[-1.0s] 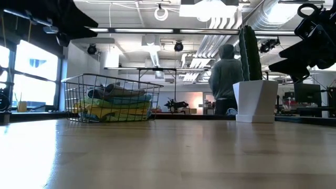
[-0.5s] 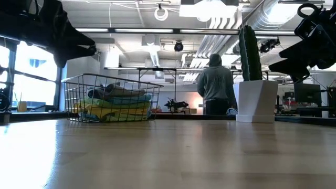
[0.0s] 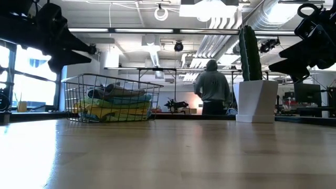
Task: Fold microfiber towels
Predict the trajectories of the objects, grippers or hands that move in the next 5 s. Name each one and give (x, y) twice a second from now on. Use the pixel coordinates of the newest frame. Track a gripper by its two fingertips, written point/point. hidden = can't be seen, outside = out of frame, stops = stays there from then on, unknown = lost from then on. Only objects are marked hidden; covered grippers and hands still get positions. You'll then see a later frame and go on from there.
robot's left gripper: (90, 58)/(91, 49) (89, 48)/(88, 38) (89, 52)/(91, 43) (85, 56)/(89, 49) (79, 59)/(85, 53) (74, 60)/(81, 55) stops
robot's right gripper: (279, 56)/(269, 68) (279, 56)/(269, 68) (279, 56)/(269, 68) (279, 56)/(269, 68) (279, 56)/(269, 68) (266, 62)/(261, 72) (262, 63)/(259, 73) stops

